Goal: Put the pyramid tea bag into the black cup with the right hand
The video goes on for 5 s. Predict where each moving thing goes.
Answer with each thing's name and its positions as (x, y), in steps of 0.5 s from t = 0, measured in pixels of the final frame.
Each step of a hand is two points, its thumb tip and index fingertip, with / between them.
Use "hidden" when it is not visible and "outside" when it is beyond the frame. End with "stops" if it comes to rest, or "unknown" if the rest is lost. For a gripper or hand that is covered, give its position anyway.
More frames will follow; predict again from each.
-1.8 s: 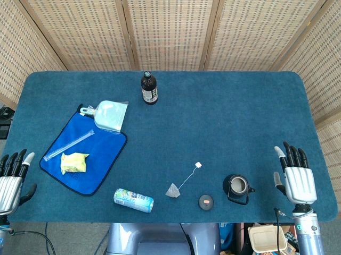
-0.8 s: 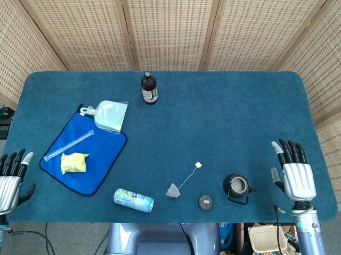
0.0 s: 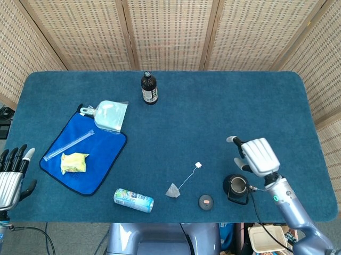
right robot hand: (236, 159)/(228, 140) (222, 161)/(215, 148) (213, 164)/(206, 154) (209, 166)/(203, 159) (206, 167)/(201, 161) (204, 168)/(199, 162) (202, 170)/(198, 165) (201, 170)/(198, 166) (200, 169)/(197, 166) (199, 168)/(197, 166) (197, 167)/(195, 165)

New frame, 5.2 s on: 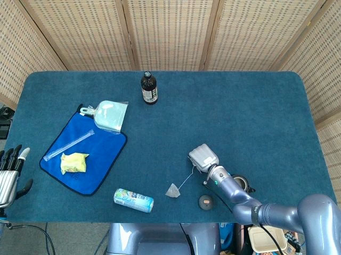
pyramid tea bag: (173, 191) (173, 191) (173, 191) (176, 189) (185, 182) (200, 174) (211, 169) (215, 176) (230, 167) (239, 173) (240, 177)
left robot hand: (31, 180)/(29, 148) (31, 180)/(28, 148) (31, 180)/(28, 148) (33, 180)/(30, 148) (35, 179)/(32, 148) (36, 179)/(34, 148) (36, 179)/(34, 148) (35, 181)/(33, 149) (36, 181)/(35, 149) (38, 180)/(37, 149) (39, 180)/(38, 149)
right robot hand: (197, 167)/(194, 165) (196, 166)/(193, 164) (196, 166)/(194, 164) (199, 161)/(198, 159) (210, 156)/(208, 154) (222, 156)/(220, 153) (223, 159)/(222, 156) (234, 160)/(233, 158) (247, 160)/(246, 158) (256, 164)/(255, 161) (261, 167)/(260, 165)

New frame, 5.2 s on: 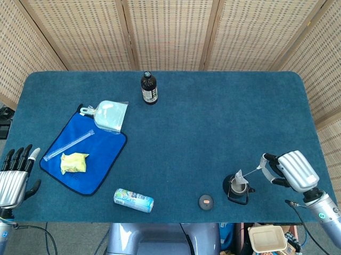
right robot hand: (263, 168)/(262, 166) (262, 173)/(261, 170) (258, 177)/(257, 174) (252, 175)/(250, 172) (252, 165)/(248, 158) (247, 163)/(244, 148) (242, 167)/(244, 145) (250, 173)/(246, 144) (252, 174)/(245, 158) (250, 174)/(243, 171) (249, 179)/(243, 179)

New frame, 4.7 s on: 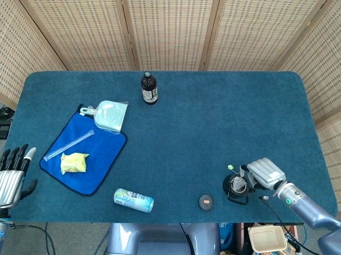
right robot hand: (249, 175)/(242, 175) (249, 182)/(244, 182) (247, 184)/(241, 181) (246, 184)/(238, 182) (247, 186)/(241, 181) (248, 183)/(240, 182) stops

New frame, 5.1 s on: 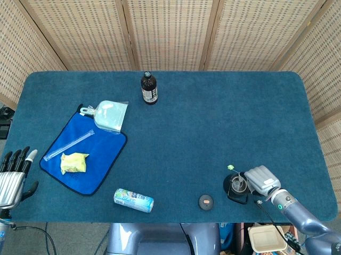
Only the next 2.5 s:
left robot hand: (37, 182)/(36, 150) (36, 182)/(35, 151) (35, 183)/(33, 151) (36, 185)/(33, 154) (39, 186)/(36, 155) (40, 188)/(37, 157)
right robot hand: (247, 182)/(240, 181) (251, 180)/(244, 178) (256, 169)/(247, 160) (262, 170)/(255, 151) (265, 173)/(261, 149) (271, 176)/(269, 150)

